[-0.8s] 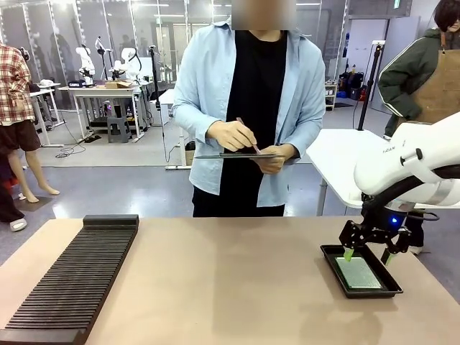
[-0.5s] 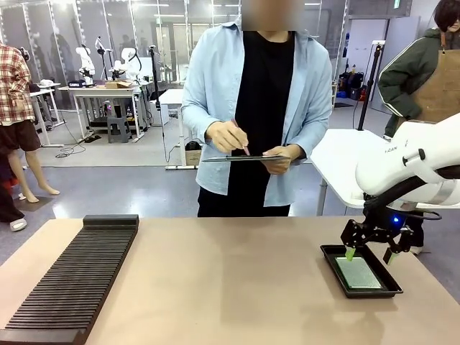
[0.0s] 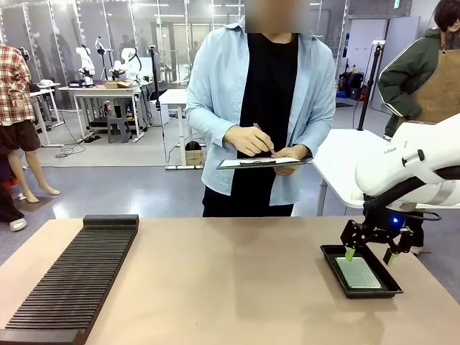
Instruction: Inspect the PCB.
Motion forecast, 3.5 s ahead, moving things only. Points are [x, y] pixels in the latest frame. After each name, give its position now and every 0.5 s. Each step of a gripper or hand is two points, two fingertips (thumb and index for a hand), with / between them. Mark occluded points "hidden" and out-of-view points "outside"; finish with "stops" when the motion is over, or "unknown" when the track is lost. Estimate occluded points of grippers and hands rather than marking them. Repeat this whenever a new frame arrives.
clipboard with white paper: [263, 163] [255, 166] [247, 170] [239, 171] [231, 173] [218, 169] [230, 167] [234, 163]
dark red pen: [265, 140] [248, 140] [230, 140] [220, 137] [209, 134] [208, 127] [219, 132] [221, 137]
robot gripper: [349, 260]/[389, 264] [350, 254]/[390, 258] [351, 247]/[390, 252] outside outside outside outside outside
hand on the left: [267, 147]/[273, 148] [250, 146]/[256, 147] [232, 145]/[238, 146] [224, 138]/[229, 141] [216, 132]/[219, 137] [206, 117]/[222, 130] [216, 132]/[228, 139] [222, 137]/[228, 143]
hand on the right: [275, 155]/[274, 166] [264, 156]/[266, 166] [254, 157]/[259, 166] [249, 158]/[254, 167] [244, 160]/[250, 168] [241, 159]/[247, 172] [253, 159]/[257, 172] [257, 157]/[257, 167]

